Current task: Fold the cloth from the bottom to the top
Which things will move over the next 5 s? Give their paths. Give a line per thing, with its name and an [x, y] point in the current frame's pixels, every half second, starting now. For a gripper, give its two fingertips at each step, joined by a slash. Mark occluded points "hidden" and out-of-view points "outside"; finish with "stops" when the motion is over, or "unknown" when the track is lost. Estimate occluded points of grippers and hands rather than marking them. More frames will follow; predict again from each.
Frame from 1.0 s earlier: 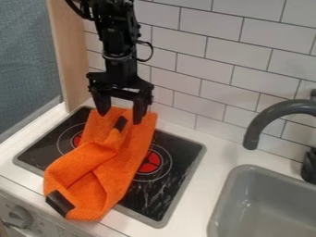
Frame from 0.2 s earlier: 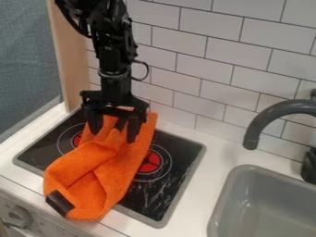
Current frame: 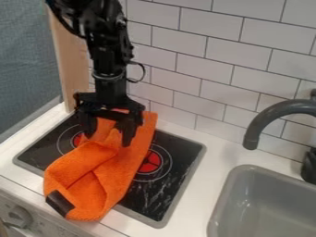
orange cloth: [101, 162] [101, 162] [101, 162] [100, 162] [100, 162] [99, 162] [103, 159] [111, 149] [117, 140] [116, 135] [117, 132]
black robot gripper: [89, 138]/[125, 146] [51, 154]/[94, 162] [22, 173]/[68, 177] [28, 182]/[64, 185] [33, 190]/[60, 193] [39, 194]/[56, 196] [49, 186]/[58, 186] [62, 158]/[71, 159] [78, 126]/[85, 126] [92, 108]/[99, 107] [109, 108]/[116, 107]

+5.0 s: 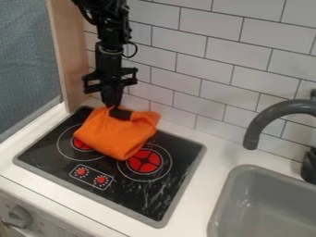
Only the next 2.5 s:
black robot gripper: [109, 108]/[116, 107] [106, 114]/[118, 113] [101, 117]/[122, 115] [98, 111]/[126, 106] [98, 95]/[130, 87] [97, 91]/[131, 82]

